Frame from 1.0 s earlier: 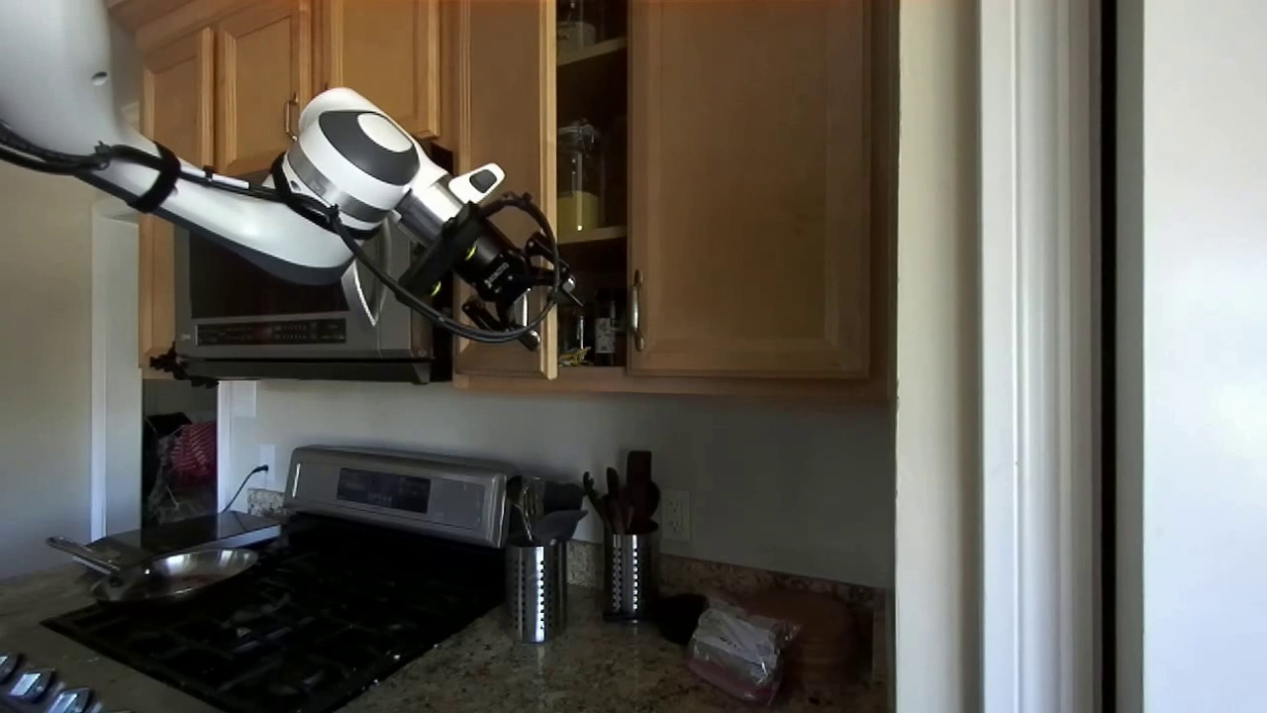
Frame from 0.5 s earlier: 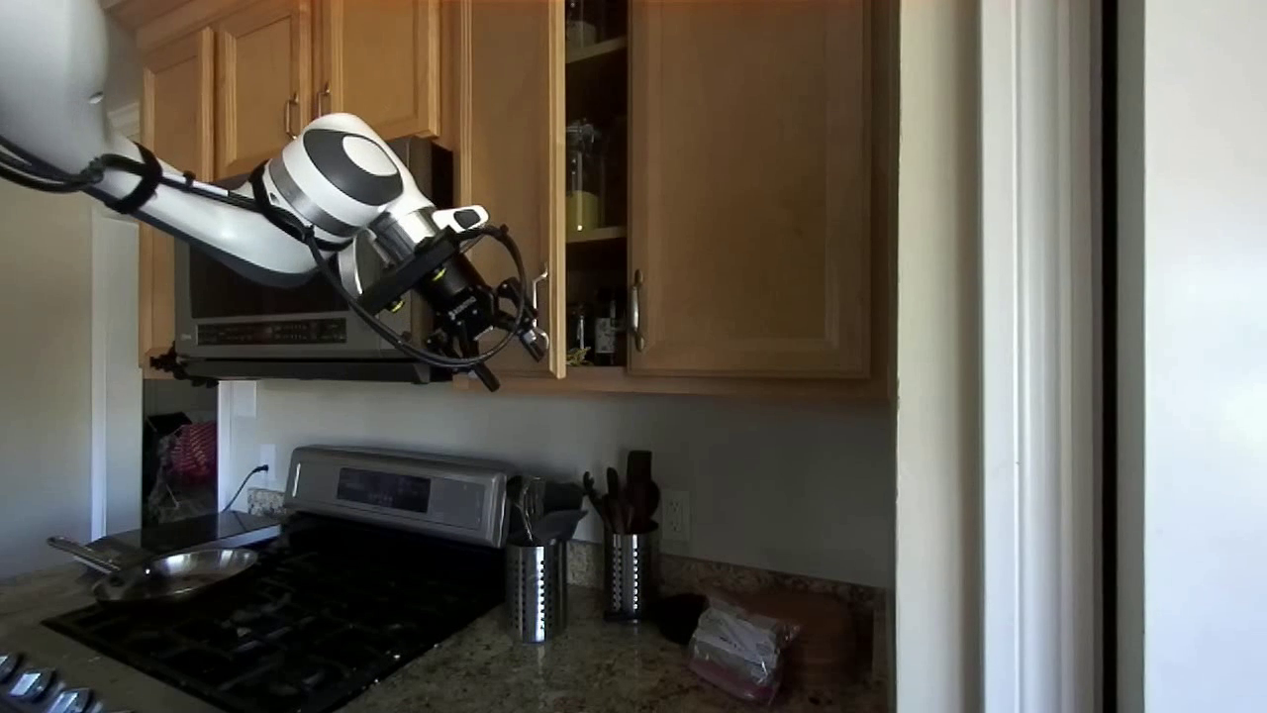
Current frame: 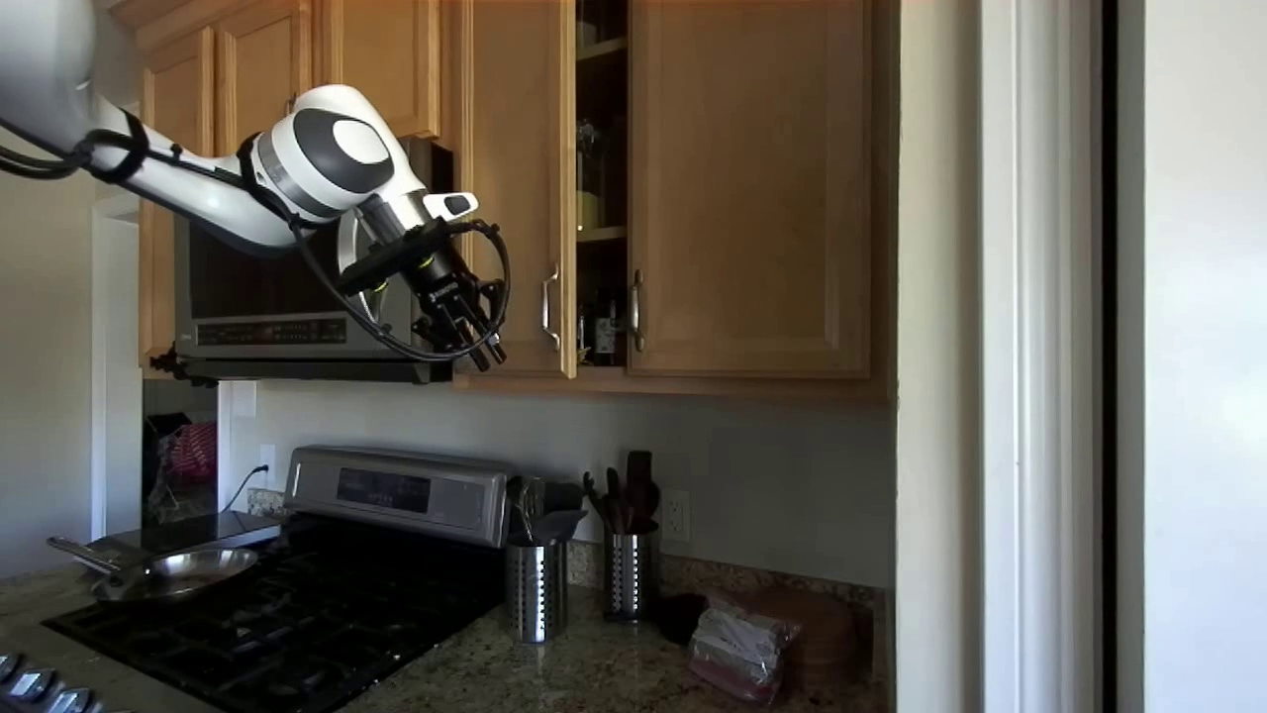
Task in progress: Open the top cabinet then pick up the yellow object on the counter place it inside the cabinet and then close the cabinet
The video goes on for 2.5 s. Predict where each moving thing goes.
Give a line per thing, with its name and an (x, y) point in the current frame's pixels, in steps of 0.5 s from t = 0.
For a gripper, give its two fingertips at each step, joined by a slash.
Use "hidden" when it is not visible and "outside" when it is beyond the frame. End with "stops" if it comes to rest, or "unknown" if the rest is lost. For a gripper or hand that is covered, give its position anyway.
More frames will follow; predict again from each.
wooden cabinet door: (515, 182) (521, 182) (529, 182) (535, 182) stops
gripper: (504, 360)/(489, 368) (523, 348)/(522, 348) (552, 379)/(552, 379) (551, 397)/(551, 397) (470, 443)/(458, 443) (430, 453)/(385, 452)

